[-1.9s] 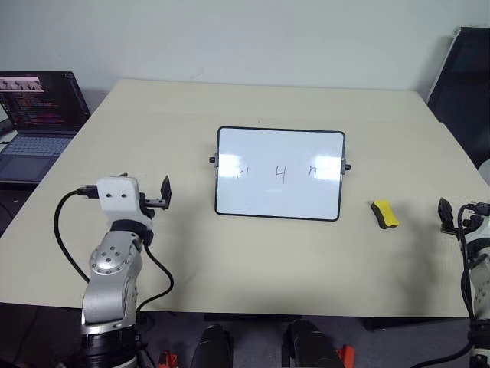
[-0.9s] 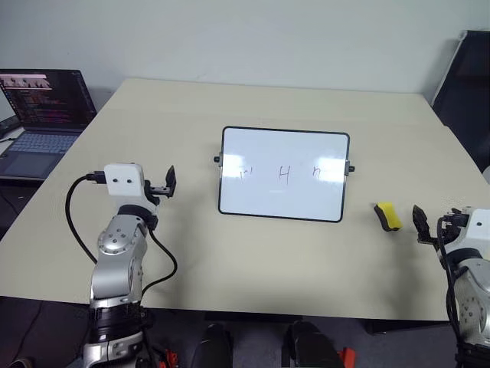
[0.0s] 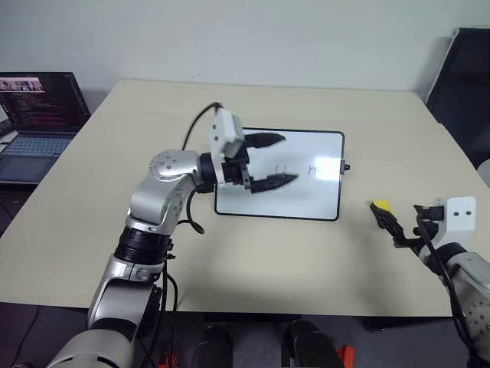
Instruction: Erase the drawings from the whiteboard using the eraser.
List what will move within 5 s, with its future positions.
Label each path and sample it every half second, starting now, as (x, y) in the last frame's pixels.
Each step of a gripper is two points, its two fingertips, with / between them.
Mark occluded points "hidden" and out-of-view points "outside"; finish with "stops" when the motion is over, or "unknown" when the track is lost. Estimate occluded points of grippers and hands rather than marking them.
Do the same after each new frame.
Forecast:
yellow and black eraser: (386, 215) (386, 215) (389, 213) (367, 190) (330, 168) (321, 172) (320, 184) (309, 179) (298, 193) (289, 190) (285, 184)
left gripper: (286, 138)/(298, 176) (299, 177)/(298, 218) (287, 180)/(289, 220) (253, 187)/(264, 219) (253, 187)/(266, 219) (256, 187)/(268, 220) (256, 190)/(269, 223) (238, 192)/(253, 222) (210, 189)/(231, 215) (208, 188)/(229, 214) (217, 187)/(237, 215)
right gripper: (372, 204)/(415, 205) (374, 205)/(403, 195) (377, 204)/(399, 200) (351, 184)/(372, 184) (317, 169)/(333, 163) (310, 174)/(324, 166) (309, 185)/(323, 178) (299, 182)/(313, 173) (284, 195)/(300, 186) (276, 193)/(291, 183) (275, 188)/(286, 178)

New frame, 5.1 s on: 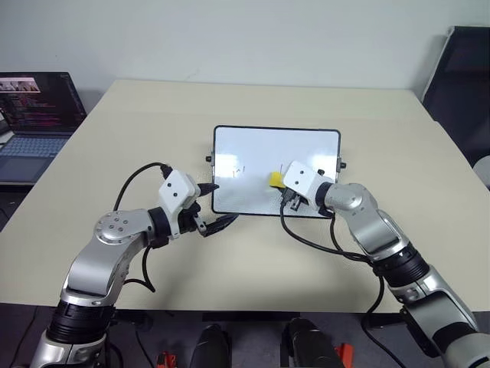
yellow and black eraser: (284, 182) (286, 182) (289, 194) (289, 203) (277, 191) (244, 173) (246, 179) (247, 179) (246, 167) (253, 164) (270, 189)
left gripper: (219, 186)/(238, 215) (212, 187)/(232, 213) (203, 189)/(225, 211) (192, 191)/(217, 210) (190, 188)/(215, 207) (197, 197)/(219, 219) (201, 190)/(223, 214) (202, 189)/(224, 212) (204, 190)/(226, 213) (207, 190)/(229, 214) (211, 187)/(233, 210)
right gripper: (275, 187)/(286, 177) (276, 186)/(289, 176) (276, 198)/(291, 187) (273, 205)/(289, 195) (262, 194)/(277, 183) (236, 179)/(246, 167) (238, 186)/(245, 173) (240, 185)/(247, 173) (238, 172)/(246, 161) (244, 169)/(254, 158) (262, 195)/(269, 183)

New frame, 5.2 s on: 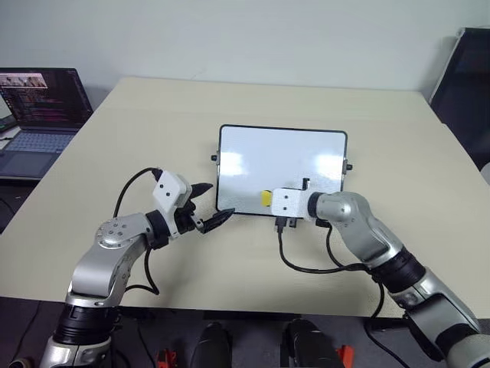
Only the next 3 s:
yellow and black eraser: (276, 199) (307, 192) (348, 195) (387, 206) stops
left gripper: (213, 186)/(235, 209) (230, 187)/(248, 213) (263, 187)/(274, 219) (296, 188)/(302, 225) (311, 189)/(316, 228) (275, 179)/(291, 209) (196, 182)/(227, 193)
right gripper: (269, 205)/(276, 192) (297, 196)/(309, 185) (337, 197)/(354, 189) (375, 204)/(396, 200) (372, 204)/(396, 198) (353, 207)/(386, 198) (345, 214)/(381, 206)

